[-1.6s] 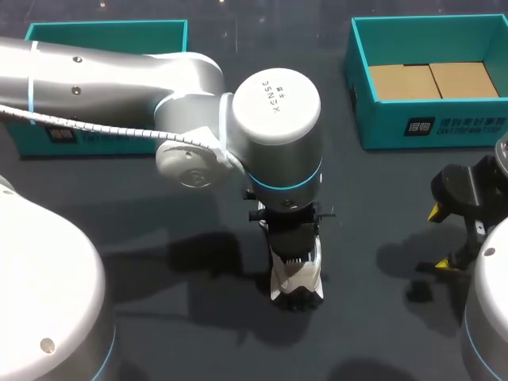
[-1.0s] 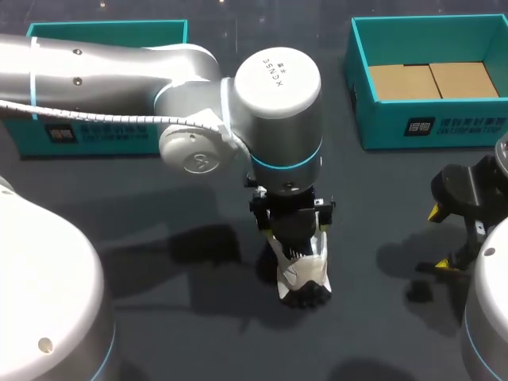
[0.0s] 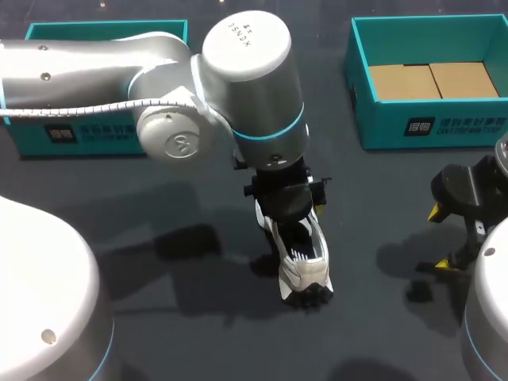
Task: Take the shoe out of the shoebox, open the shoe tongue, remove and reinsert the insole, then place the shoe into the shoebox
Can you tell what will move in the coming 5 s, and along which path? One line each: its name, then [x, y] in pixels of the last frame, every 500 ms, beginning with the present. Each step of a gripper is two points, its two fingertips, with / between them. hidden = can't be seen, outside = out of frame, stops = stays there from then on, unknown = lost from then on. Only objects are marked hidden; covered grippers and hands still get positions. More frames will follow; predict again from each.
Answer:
robot's left gripper: [314, 211]/[279, 218] [294, 186]/[269, 193] [292, 190]/[278, 194] [297, 227]/[288, 229] [300, 221]/[289, 224] [311, 229]/[299, 232] [305, 205]/[276, 218] [303, 202]/[259, 227] [292, 204]/[261, 239] [306, 217]/[297, 260] [308, 230]/[307, 275]

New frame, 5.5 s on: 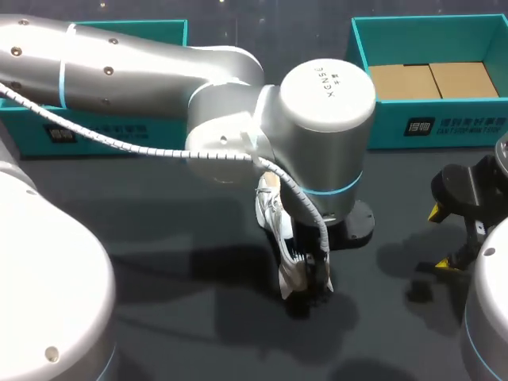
beige sneaker: [294, 239] [294, 239] [294, 239] [294, 239] [294, 238] [295, 231] [294, 204] [284, 156] [267, 111] [246, 68] [206, 48]
robot's left gripper: [307, 251]/[315, 290] [309, 262]/[321, 300] [308, 269]/[320, 305] [310, 274]/[320, 301] [309, 276]/[318, 300] [312, 284]/[314, 292] [309, 269]/[311, 277] [290, 216]/[290, 223] [248, 140]/[248, 147] [235, 114]/[234, 120] [195, 78]/[195, 83]

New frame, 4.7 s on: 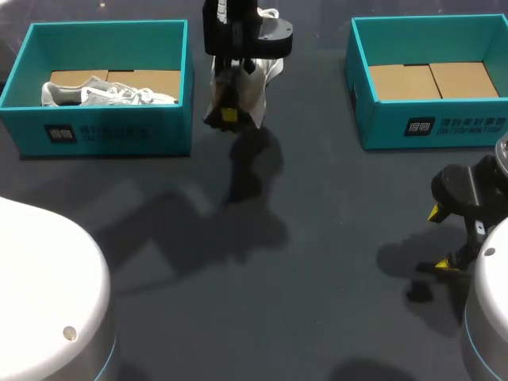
beige sneaker: [245, 68] [187, 38] [133, 10] [103, 5] [76, 2] [63, 1] [69, 1] [80, 1] [92, 2] [97, 7] [98, 15]
robot's left gripper: [232, 113]/[231, 119] [175, 64]/[175, 69] [125, 38]/[125, 42] [114, 29]/[114, 33] [61, 9]/[61, 13] outside/[46, 1] outside outside outside [26, 11]/[17, 11] [24, 16]/[15, 16]

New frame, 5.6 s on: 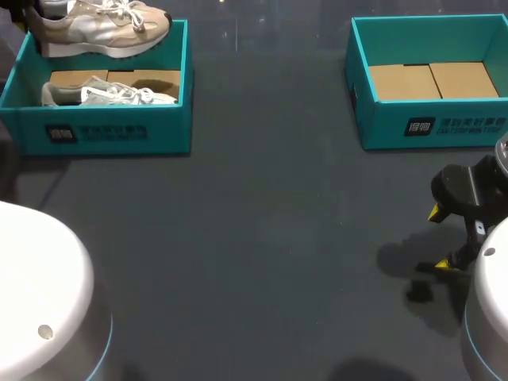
beige sneaker: [99, 25] [98, 33] [99, 41] [104, 48] [111, 55] [117, 64] [118, 65] stops
robot's left gripper: [34, 30]/[26, 30] [35, 38]/[27, 38] [35, 47]/[27, 46] [43, 53]/[35, 53] [51, 58]/[44, 58] [59, 66]/[52, 65] [61, 71]/[54, 71] [65, 74]/[58, 74] [70, 73]/[57, 73] [79, 59]/[48, 60] [73, 45]/[35, 46]

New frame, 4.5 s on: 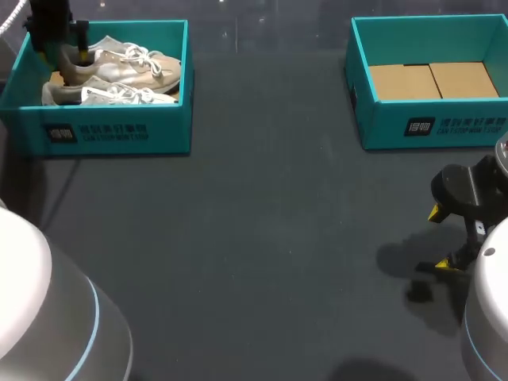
white sneaker with black logo: [110, 106] [110, 106] [110, 106] [110, 106] [110, 106] [110, 106] [110, 106] [110, 106] [110, 106] [110, 104] [102, 93]
robot's left gripper: [79, 59]/[48, 60] [73, 45]/[35, 46] [62, 57]/[22, 58] [54, 65]/[13, 67] [62, 76]/[22, 77] [65, 92]/[31, 93] [66, 104]/[34, 103] [65, 110]/[36, 109] [60, 114]/[42, 113] [51, 114]/[44, 113] [43, 104]/[37, 104]

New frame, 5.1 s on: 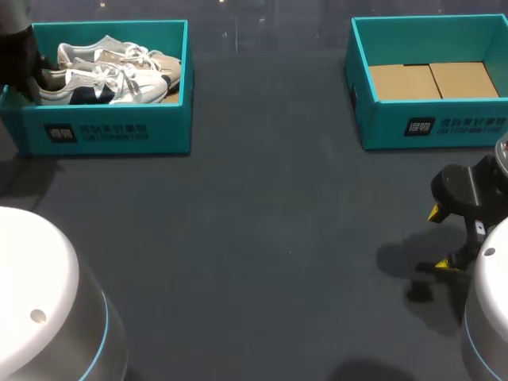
white sneaker with black logo: [100, 90] [93, 67] [85, 39] [89, 21] [121, 34] [160, 71] [190, 107] [210, 137] [257, 197] [285, 227] [299, 237]
robot's left gripper: [40, 100]/[33, 100] [30, 77]/[23, 77] [19, 49]/[11, 48] [18, 29]/[10, 28] [44, 39]/[36, 38] [76, 76]/[67, 74] [113, 118]/[104, 116] [118, 130]/[109, 128] [167, 190]/[158, 188] [197, 212]/[189, 210] [212, 223]/[204, 222]

